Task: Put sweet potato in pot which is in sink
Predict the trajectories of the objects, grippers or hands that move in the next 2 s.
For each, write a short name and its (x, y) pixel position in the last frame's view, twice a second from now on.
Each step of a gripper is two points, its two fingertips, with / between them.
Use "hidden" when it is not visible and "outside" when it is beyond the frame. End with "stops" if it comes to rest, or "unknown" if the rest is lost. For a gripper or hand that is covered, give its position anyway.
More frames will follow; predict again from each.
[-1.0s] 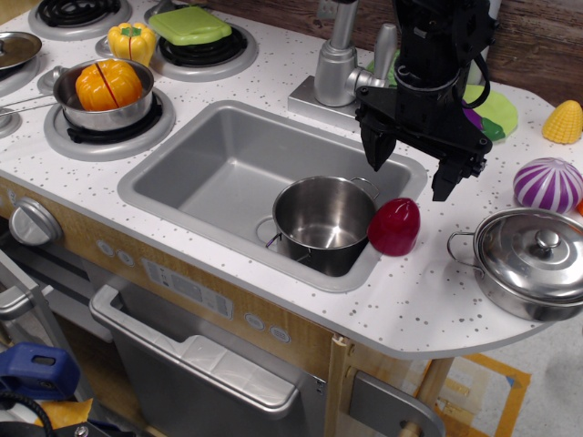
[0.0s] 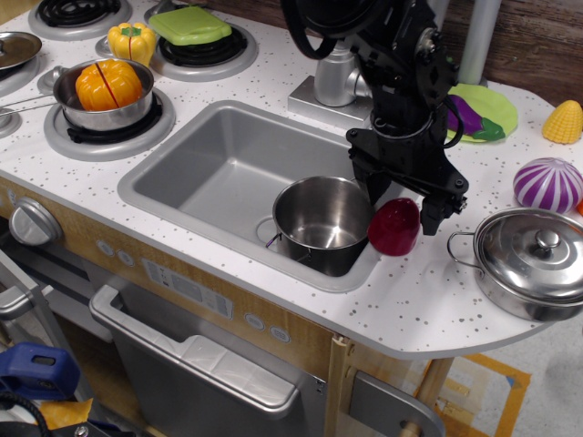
dark red sweet potato piece: (394, 227) (392, 225) (391, 223) (362, 205) (323, 180)
black robot gripper: (373, 206)/(429, 235) (367, 213)/(418, 237) (369, 223)/(417, 242) (343, 204)/(387, 228) (309, 178)/(347, 206)

